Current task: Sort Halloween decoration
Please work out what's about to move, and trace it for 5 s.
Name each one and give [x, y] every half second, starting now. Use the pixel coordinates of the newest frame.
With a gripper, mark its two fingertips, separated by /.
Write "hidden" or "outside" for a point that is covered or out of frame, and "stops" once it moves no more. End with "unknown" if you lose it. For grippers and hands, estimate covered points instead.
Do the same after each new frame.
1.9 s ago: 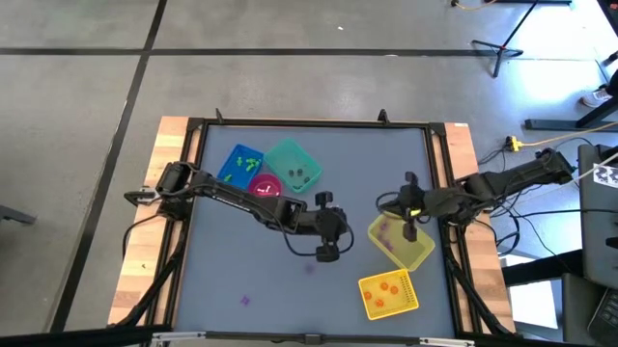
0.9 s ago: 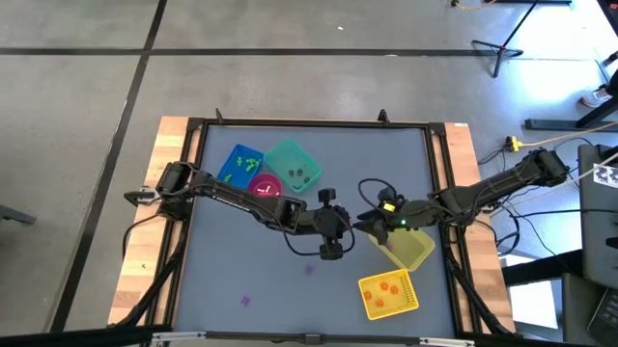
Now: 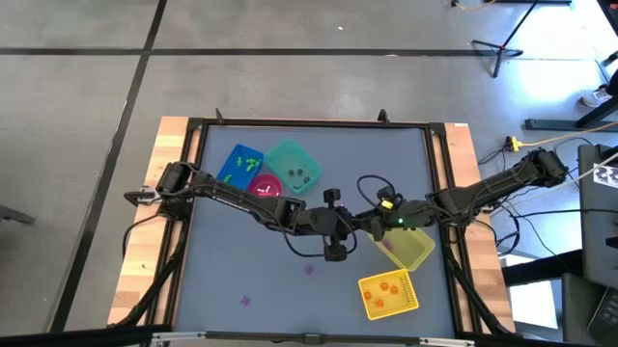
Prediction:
robot's left gripper: [359, 219]/[359, 226] [359, 219]/[359, 225] [358, 218]/[359, 224] [358, 216]/[359, 223] [359, 213]/[360, 228] [358, 215]/[360, 230] [356, 215]/[357, 230] [356, 219]/[357, 234] [352, 238]/[350, 252] [324, 261]/[319, 274] [314, 263]/[308, 275]
robot's right gripper: [351, 224]/[356, 218] [351, 224]/[355, 220] [352, 222]/[353, 221] [352, 222]/[353, 221] [352, 223]/[354, 221] [362, 245]/[363, 242] [384, 285]/[383, 282] [388, 294]/[387, 288] [388, 297]/[387, 286] [384, 293]/[384, 283] [384, 293]/[383, 282]

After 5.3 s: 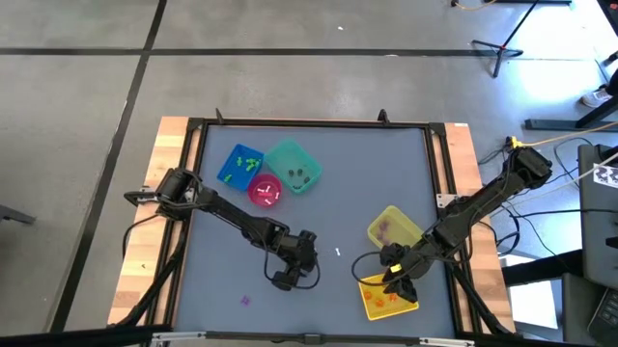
purple spider decoration: hidden hidden hidden hidden hidden hidden [336, 251] [355, 234] hidden hidden hidden
robot's left gripper: [313, 265]/[307, 277] [312, 265]/[306, 277] [311, 266]/[307, 275] [309, 271]/[306, 276] [309, 271]/[306, 276] [320, 267]/[318, 272] [343, 248]/[342, 253] [358, 228]/[358, 234] [379, 225]/[379, 231] [388, 230]/[388, 235] [384, 228]/[386, 239]
robot's right gripper: [384, 293]/[383, 282] [383, 292]/[383, 282] [383, 292]/[382, 281] [383, 291]/[382, 281] [382, 292]/[381, 282] [376, 297]/[374, 287] [373, 294]/[371, 284] [376, 287]/[368, 275] [372, 270]/[363, 256] stops

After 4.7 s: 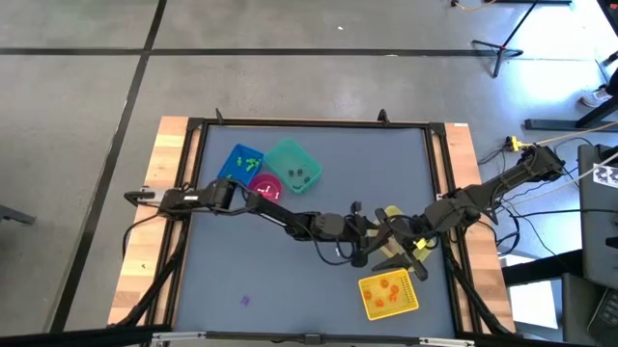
robot's left gripper: [386, 230]/[387, 237] [384, 228]/[386, 240] [373, 224]/[373, 238] [319, 251]/[320, 264] [263, 305]/[270, 315] [244, 308]/[254, 316] [240, 298]/[249, 306] [240, 297]/[249, 305] [244, 300]/[249, 306] stops

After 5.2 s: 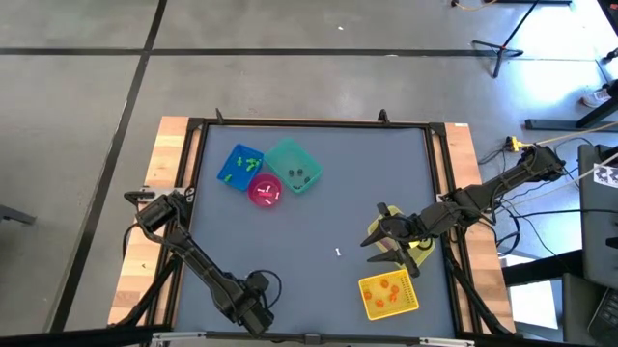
robot's left gripper: [246, 303]/[250, 307] [246, 302]/[250, 306] [246, 302]/[250, 306] [246, 302]/[250, 306] [253, 301]/[256, 305] [275, 285]/[278, 289] [319, 257]/[321, 261] [367, 218]/[368, 222] [385, 222]/[386, 226] stops

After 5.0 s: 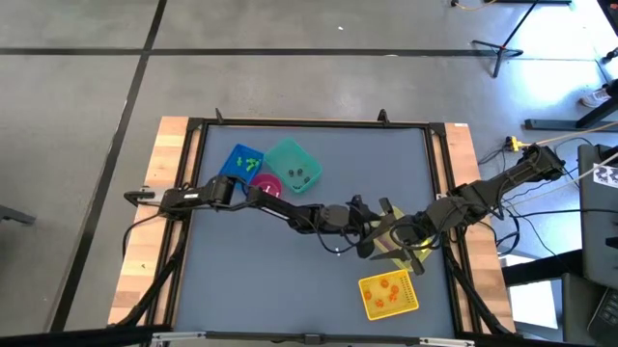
robot's left gripper: [387, 220]/[390, 229] [389, 217]/[391, 229] [393, 217]/[393, 230] [381, 221]/[378, 235] [367, 233]/[362, 245] [367, 232]/[362, 244] [367, 231]/[362, 243] [365, 232]/[359, 245] [353, 242]/[346, 253] [352, 253]/[344, 262] [346, 251]/[339, 258]
robot's right gripper: [369, 259]/[363, 244] [369, 259]/[363, 244] [383, 243]/[377, 227] [392, 202]/[393, 187] [384, 202]/[385, 190] [388, 196]/[388, 184] [390, 199]/[390, 188] [388, 202]/[387, 191] stops

